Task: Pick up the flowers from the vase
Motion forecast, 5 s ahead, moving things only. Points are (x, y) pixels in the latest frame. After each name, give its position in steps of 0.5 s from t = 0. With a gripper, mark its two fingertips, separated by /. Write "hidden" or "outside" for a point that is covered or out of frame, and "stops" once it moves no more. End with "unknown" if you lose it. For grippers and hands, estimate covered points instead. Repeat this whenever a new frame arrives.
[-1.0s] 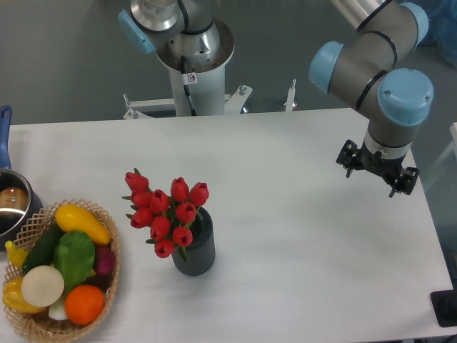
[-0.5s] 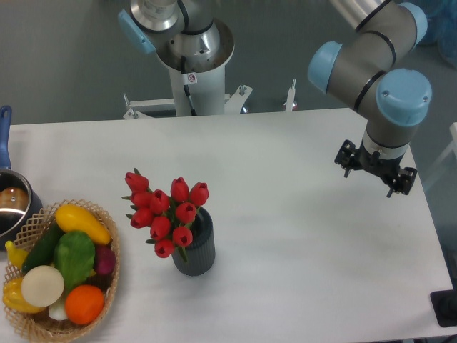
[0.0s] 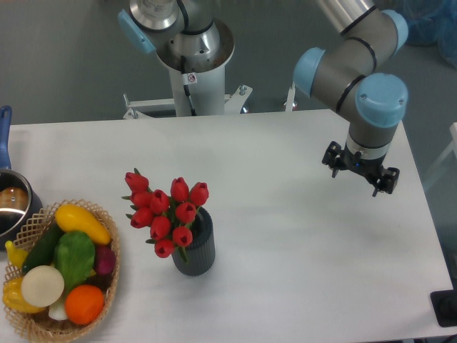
gripper: (374, 193)/(336, 176) (351, 190)/(316, 173) (312, 196)/(281, 177) (272, 204)/(241, 181) (259, 204)/(225, 179) (234, 204)/(200, 176) (216, 213)/(184, 183) (203, 226)/(173, 194) (195, 231)/(167, 200) (179, 225)/(174, 219) (181, 220)/(181, 220)

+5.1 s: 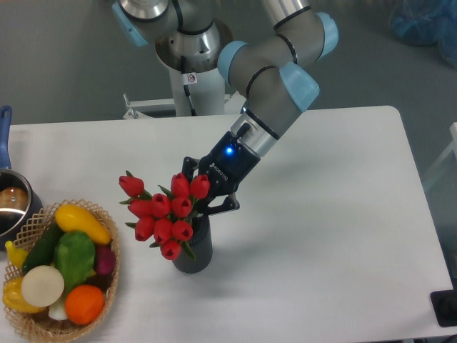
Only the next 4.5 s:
red tulip bouquet: (168, 214) (171, 214) (174, 204) (190, 189) (204, 179) (219, 168) (248, 161) (286, 168) (315, 179) (344, 190)
gripper: (180, 219)/(180, 219) (182, 219)/(181, 219) (180, 210)/(177, 207) (193, 196)/(190, 194) (205, 189)/(202, 187) (215, 179)/(212, 176) (241, 171)/(236, 168) (304, 179)/(300, 178) (339, 177)/(333, 175) (358, 187)/(351, 185)

